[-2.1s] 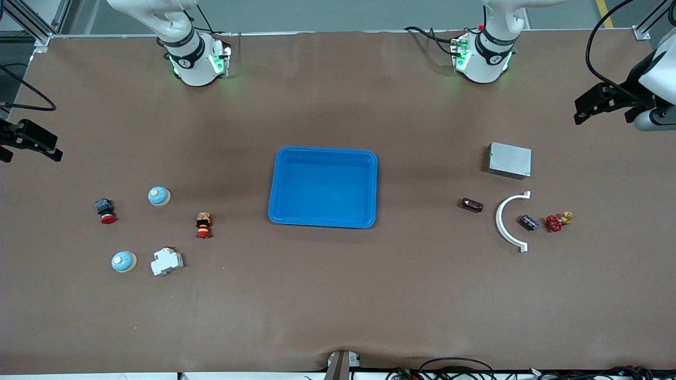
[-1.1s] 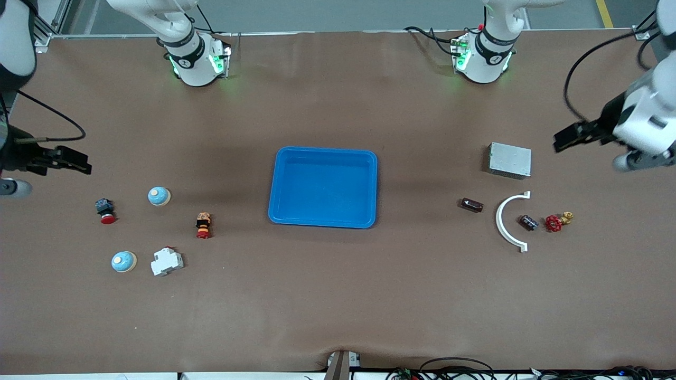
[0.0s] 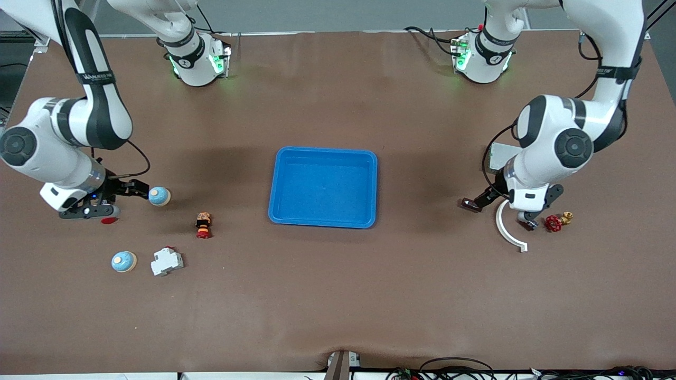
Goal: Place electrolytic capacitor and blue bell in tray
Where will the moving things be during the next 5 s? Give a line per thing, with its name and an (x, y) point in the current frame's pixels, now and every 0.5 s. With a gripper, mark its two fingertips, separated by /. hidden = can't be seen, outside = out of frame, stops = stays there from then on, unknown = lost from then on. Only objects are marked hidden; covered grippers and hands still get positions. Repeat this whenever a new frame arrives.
blue bell: (158, 196) (158, 196) (158, 196) (158, 196) (158, 196) (155, 193) (151, 184) (229, 170) hidden hidden hidden
black electrolytic capacitor: (472, 205) (472, 205) (472, 205) (457, 204) (414, 197) (386, 189) hidden hidden hidden (356, 187) (356, 187)
robot's left gripper: (479, 202)/(500, 183) (469, 208)/(482, 188) (467, 212)/(475, 198) (464, 214)/(468, 206) (411, 201)/(415, 193) (369, 187)/(374, 179) (354, 186)/(359, 179) (350, 194)/(361, 177) (381, 208)/(395, 182) (439, 212)/(455, 185) (498, 220)/(516, 194)
robot's right gripper: (115, 199)/(146, 197) (127, 198)/(156, 196) (137, 202)/(164, 199) (140, 201)/(167, 198) (147, 200)/(166, 198) (148, 198)/(166, 195) (142, 190)/(162, 188) (217, 173)/(238, 176) (269, 172)/(289, 177) (283, 174)/(301, 178) (288, 174)/(306, 177)

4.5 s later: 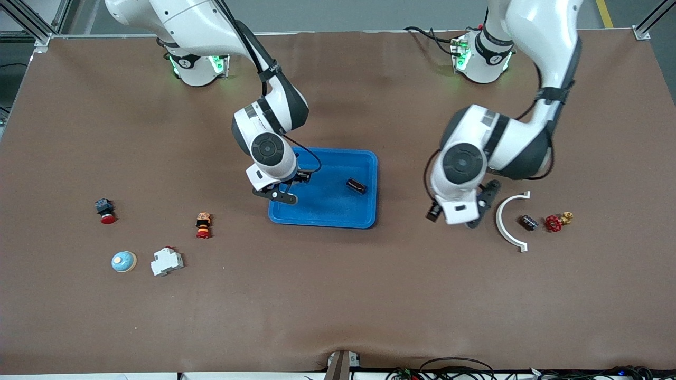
black electrolytic capacitor: (529, 223) (529, 223) (529, 223) (529, 223) (529, 223) (529, 223) (529, 223) (518, 217) (478, 214) (432, 210) (387, 205)
robot's left gripper: (437, 212)/(453, 185) (497, 220)/(515, 194) (527, 227)/(545, 203) (531, 231)/(547, 208) (530, 231)/(545, 210) (525, 228)/(534, 216) (526, 227)/(532, 219) (516, 221)/(523, 213) (473, 218)/(478, 209) (425, 217)/(431, 208) (381, 211)/(387, 203)
robot's right gripper: (283, 174)/(301, 178) (288, 174)/(306, 177) (287, 172)/(312, 177) (247, 162)/(279, 162) (155, 198)/(191, 186) (92, 238)/(125, 216) (101, 252)/(126, 229) (114, 259)/(137, 237) (110, 267)/(131, 243) (112, 270)/(132, 247) (116, 268)/(130, 252)

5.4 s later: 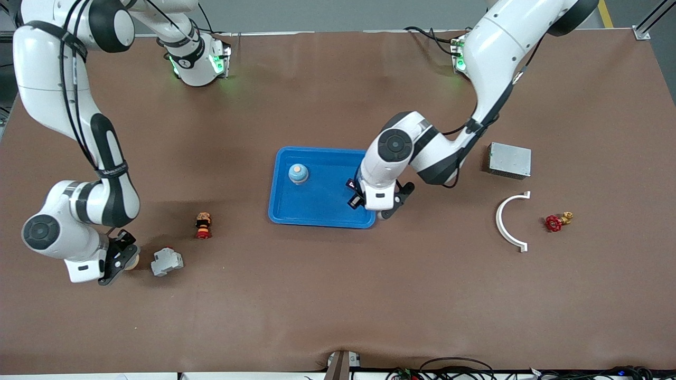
blue bell: (128, 260) (143, 237) (206, 223) (251, 212) hidden hidden hidden hidden (295, 204) stops
robot's left gripper: (356, 203)/(363, 196) (349, 202)/(355, 195) (347, 204)/(355, 197) (354, 222)/(372, 201) (398, 222)/(420, 199) (474, 216)/(502, 193) (548, 199)/(584, 182) (586, 177)/(628, 165) (587, 145)/(633, 137) (581, 127)/(629, 123) (576, 127)/(623, 123)
robot's right gripper: (118, 266)/(132, 250) (128, 244)/(146, 229) (195, 222)/(217, 214) (240, 209)/(262, 204) (276, 199)/(295, 195) (282, 201)/(301, 198) (285, 201)/(303, 198) (277, 197)/(304, 192) (238, 158)/(272, 153) (165, 128)/(204, 123) (85, 141)/(126, 140)

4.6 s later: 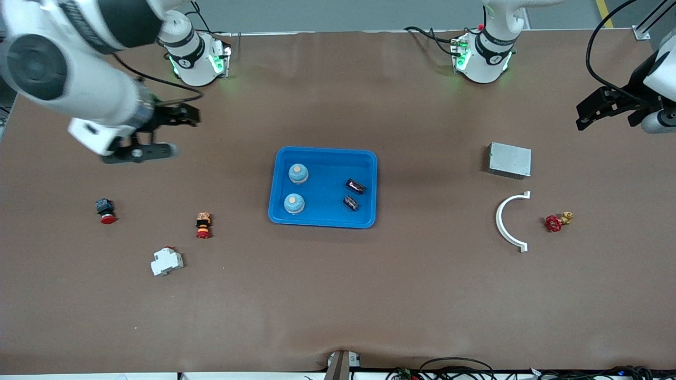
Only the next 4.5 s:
robot's left gripper: (580, 127)/(627, 123) (575, 127)/(623, 123) (567, 126)/(614, 124) (568, 126)/(615, 124) (571, 126)/(618, 124) (567, 125)/(614, 123) (569, 123)/(615, 120) stops
robot's right gripper: (155, 127)/(194, 122) (79, 145)/(119, 145) (51, 158)/(91, 160) (38, 146)/(79, 148) (38, 138)/(80, 140) stops

